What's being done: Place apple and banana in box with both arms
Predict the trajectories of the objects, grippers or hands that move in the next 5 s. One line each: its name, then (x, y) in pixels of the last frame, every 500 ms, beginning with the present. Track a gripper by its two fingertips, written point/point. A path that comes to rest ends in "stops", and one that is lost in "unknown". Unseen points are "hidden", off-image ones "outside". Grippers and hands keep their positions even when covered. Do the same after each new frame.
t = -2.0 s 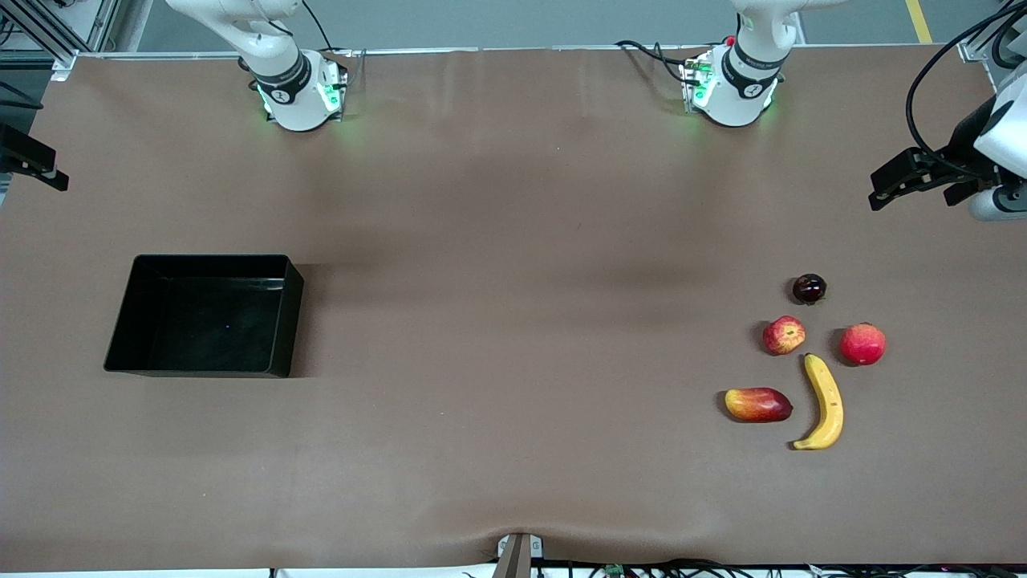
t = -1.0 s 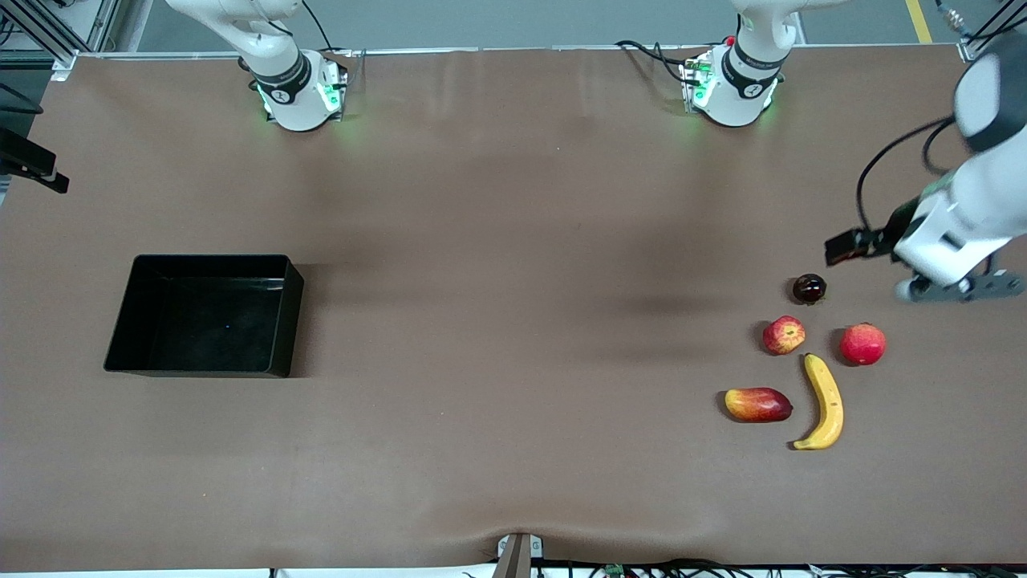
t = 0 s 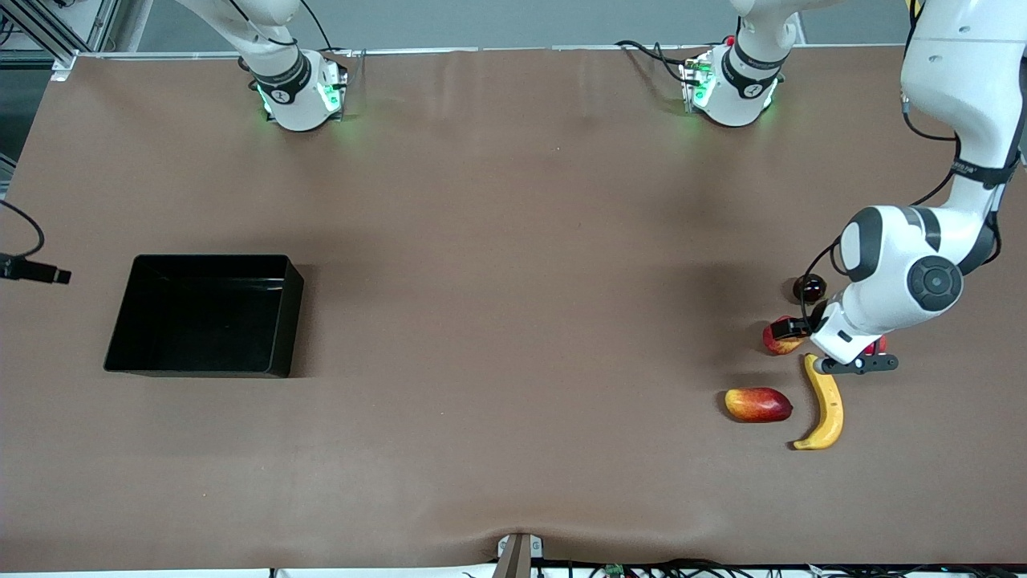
black box: (205, 315) (205, 315) (205, 315) (218, 302) (242, 288) (344, 281) (474, 284) (532, 303) (539, 317) stops
red-yellow apple: (783, 336) (783, 336) (787, 340) (798, 330) (810, 318) (819, 301) (761, 290) (664, 283) (612, 295) hidden hidden
robot's left gripper: (777, 336)/(821, 333) (768, 336)/(807, 333) (771, 341)/(801, 339) (778, 334)/(813, 335) (791, 313)/(829, 314) (803, 297)/(845, 299) (741, 285)/(782, 283) (646, 277)/(682, 272) (594, 292)/(627, 286) (562, 296)/(592, 290) (550, 301)/(587, 295)
robot's right gripper: (17, 269)/(66, 278) (75, 298)/(114, 305) (115, 304)/(135, 303) (132, 297)/(134, 297) (157, 287)/(159, 286) (259, 274)/(261, 273) (387, 279)/(389, 279) (455, 290)/(457, 290) (459, 298)/(472, 299) (411, 296)/(456, 302) (288, 297)/(336, 312)

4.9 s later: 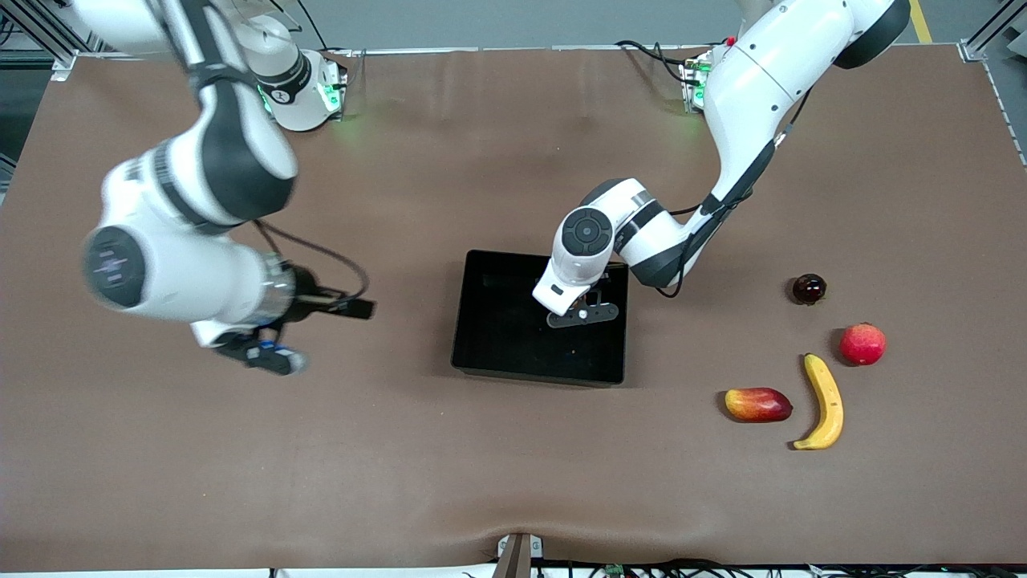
yellow banana: (823, 403) (823, 403) (823, 403) (823, 403) (824, 403) (812, 398) (739, 373) (666, 349) (589, 329) (527, 319) (504, 316)
robot's left gripper: (552, 296)/(582, 291) (580, 325)/(626, 314) (737, 365)/(788, 354) (812, 382)/(859, 377) (817, 396)/(858, 393) (828, 404)/(844, 402) (823, 402)/(841, 402) (712, 363)/(730, 362) (579, 313)/(596, 311) (518, 310)/(534, 309) (506, 314)/(521, 313)
robot's right gripper: (323, 295)/(370, 308) (161, 292)/(216, 306) (31, 255)/(95, 264) (22, 211)/(90, 210) (8, 206)/(79, 205) outside/(65, 187) outside/(68, 182) outside/(66, 180) outside/(62, 180) stops

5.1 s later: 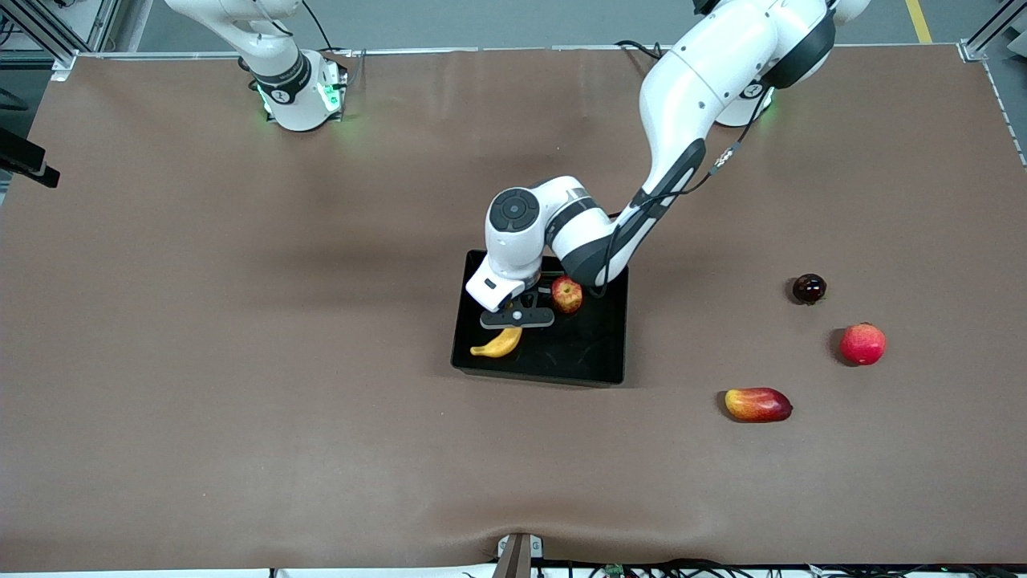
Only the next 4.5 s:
robot's left gripper: (506, 313)/(521, 313) (500, 315)/(524, 314) (535, 339)/(583, 330) (664, 342)/(719, 319) (807, 305)/(870, 285) (862, 251)/(930, 241) (856, 219)/(920, 212) (848, 216)/(914, 212) (846, 207)/(911, 203) (850, 202)/(916, 198)

